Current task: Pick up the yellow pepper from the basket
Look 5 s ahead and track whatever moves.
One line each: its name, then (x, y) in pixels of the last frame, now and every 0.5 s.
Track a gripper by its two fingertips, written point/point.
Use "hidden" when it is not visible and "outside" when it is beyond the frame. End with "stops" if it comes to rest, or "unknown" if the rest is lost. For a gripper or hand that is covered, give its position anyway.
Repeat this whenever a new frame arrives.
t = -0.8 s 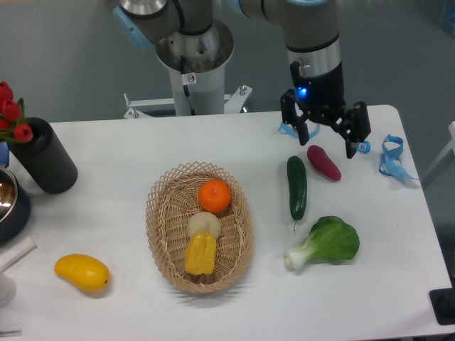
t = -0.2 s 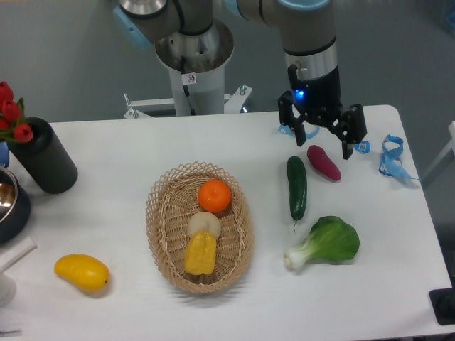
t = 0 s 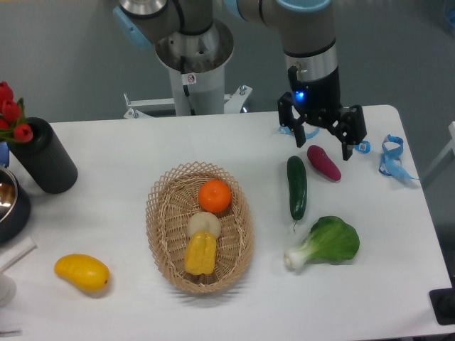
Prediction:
yellow bell pepper: (200, 254) (200, 254) (200, 254) (200, 254) (200, 254) (200, 254) (200, 254) (200, 254) (202, 254) (208, 256) (232, 262)
gripper: (347, 157)/(304, 145) (340, 172)/(295, 163) (322, 202)/(274, 199) (278, 230)/(233, 231) (246, 250)/(204, 249) (230, 253)/(189, 250) (223, 253)/(183, 249) (221, 254)/(184, 250) (211, 257)/(195, 255) (217, 256)/(202, 254) (254, 267)/(236, 266)

